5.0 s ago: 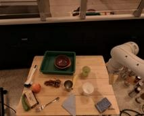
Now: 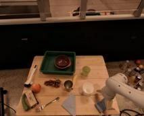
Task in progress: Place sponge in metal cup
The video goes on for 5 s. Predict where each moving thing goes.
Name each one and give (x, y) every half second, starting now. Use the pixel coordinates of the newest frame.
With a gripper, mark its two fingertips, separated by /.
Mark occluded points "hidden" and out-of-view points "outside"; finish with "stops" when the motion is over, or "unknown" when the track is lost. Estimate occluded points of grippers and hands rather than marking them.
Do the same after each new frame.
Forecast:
blue sponge: (103, 105) (102, 104) (101, 103) (101, 102) (100, 102) (100, 101) (99, 100) (99, 99) (98, 98) (97, 97) (97, 96)
robot's right gripper: (108, 108)/(98, 92) (107, 109)/(97, 93) (107, 109)/(97, 94) (106, 110)/(96, 94) (106, 110)/(96, 94) (106, 110)/(96, 94) (102, 104)/(99, 98) (101, 101)/(101, 100) (102, 100)/(102, 99) (102, 99)/(101, 98) (100, 97)/(97, 94)

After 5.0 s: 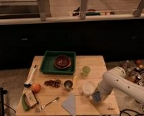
blue sponge: (97, 96) (94, 95) (91, 94) (88, 93) (85, 91) (82, 90) (80, 89) (77, 88) (74, 87) (71, 85) (68, 84)
white paper cup: (88, 89) (89, 88) (90, 88) (91, 87) (91, 87) (92, 86) (93, 85) (93, 85) (94, 84) (95, 84) (96, 83)
robot's right gripper: (100, 97)/(97, 94) (97, 98)/(90, 89) (92, 94)/(85, 86) (84, 87)/(82, 85) (81, 84)/(79, 82) (78, 83)/(76, 81) (76, 82)/(74, 81) (74, 82)/(72, 80) (72, 82)/(70, 81) (71, 82)/(69, 81) (70, 83)/(67, 82)

